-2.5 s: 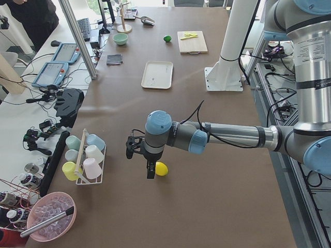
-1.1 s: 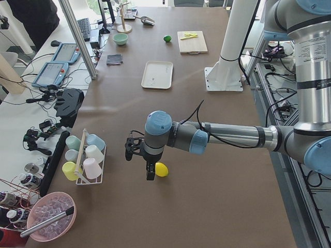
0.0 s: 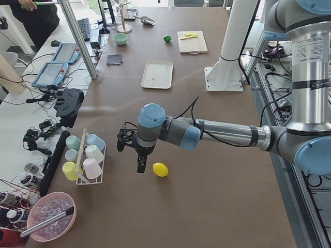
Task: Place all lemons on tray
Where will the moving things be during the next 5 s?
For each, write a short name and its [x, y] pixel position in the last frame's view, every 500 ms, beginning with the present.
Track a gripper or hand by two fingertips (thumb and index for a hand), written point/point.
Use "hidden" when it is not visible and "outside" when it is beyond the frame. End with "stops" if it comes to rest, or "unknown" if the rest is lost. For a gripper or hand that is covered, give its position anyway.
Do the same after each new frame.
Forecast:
hand on the left: [36, 6]/[33, 10] [37, 17]/[36, 21] [38, 27]/[38, 32] [38, 33]/[37, 38] [37, 34]/[34, 40] [37, 36]/[31, 42] [38, 35]/[33, 41] [39, 35]/[35, 39] [40, 35]/[37, 39] [41, 35]/[40, 39] [42, 34]/[41, 38]
robot's left gripper: [139, 171]/[141, 153] [128, 172]/[132, 154] [126, 165]/[132, 149] [129, 159]/[137, 143] [135, 156]/[142, 141] [136, 156]/[143, 140] [137, 156]/[144, 141] [137, 161]/[145, 146] [138, 162]/[146, 147] [138, 168]/[147, 153] [144, 175]/[155, 162]
robot's right gripper: [159, 4]/outside [158, 10]/[155, 6] [157, 17]/[154, 14] [158, 25]/[155, 22] [161, 34]/[157, 31] [165, 39]/[163, 36] [168, 39]/[166, 35] [168, 39]/[166, 35] [167, 39]/[166, 37] [166, 36]/[165, 34] [162, 36]/[160, 35]

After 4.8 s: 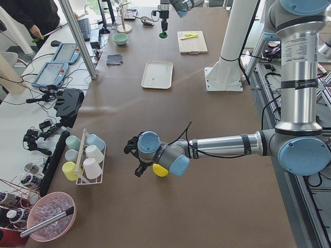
yellow lemon: [160, 169] [160, 169] [160, 169] [160, 169] [160, 169] [160, 164] [160, 159] hidden hidden hidden [151, 76]
green lemon: [163, 35] [161, 38] [159, 41] [159, 43] [160, 46] [161, 49] [162, 52] [163, 55] hidden hidden hidden
robot's left gripper: [141, 173]/[151, 159] [146, 176]/[157, 163] [149, 174]/[159, 161] [151, 174]/[161, 161] [153, 175]/[163, 162] [154, 174]/[163, 162] [155, 166]/[162, 158] [152, 140]/[157, 130] [145, 106]/[147, 96] [146, 87]/[146, 78] [149, 82]/[150, 73]
robot's right gripper: [164, 36]/[163, 35] [160, 38]/[159, 36] [160, 42]/[159, 41] [160, 45]/[159, 44] [160, 46]/[159, 45] [161, 49]/[160, 48] [162, 53]/[161, 52] [164, 56]/[163, 54] [161, 60]/[160, 59] [158, 65]/[158, 63] [154, 62]/[154, 58]

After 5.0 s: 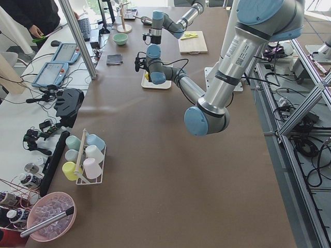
robot's left gripper: [150, 81]/[150, 73] [153, 81]/[153, 73] [152, 83]/[152, 76] [149, 82]/[150, 71] [139, 94]/[143, 83] [136, 122]/[141, 110] [137, 157]/[143, 142] [129, 173]/[136, 156] [131, 168]/[138, 150] [141, 176]/[146, 158] [147, 181]/[151, 162]
robot's right gripper: [153, 61]/[153, 57] [145, 45]/[146, 44] [140, 29]/[140, 28] [137, 19]/[138, 18] [140, 14]/[138, 10] [143, 10]/[141, 4] [148, 8]/[146, 2] [152, 1]/outside [157, 3]/outside [161, 6]/[159, 1] [162, 7]/[160, 2]

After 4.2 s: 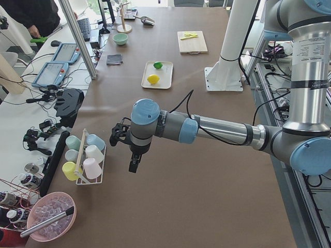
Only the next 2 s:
robot's left gripper: [134, 170]/[140, 152] [145, 179]/[150, 161] stops

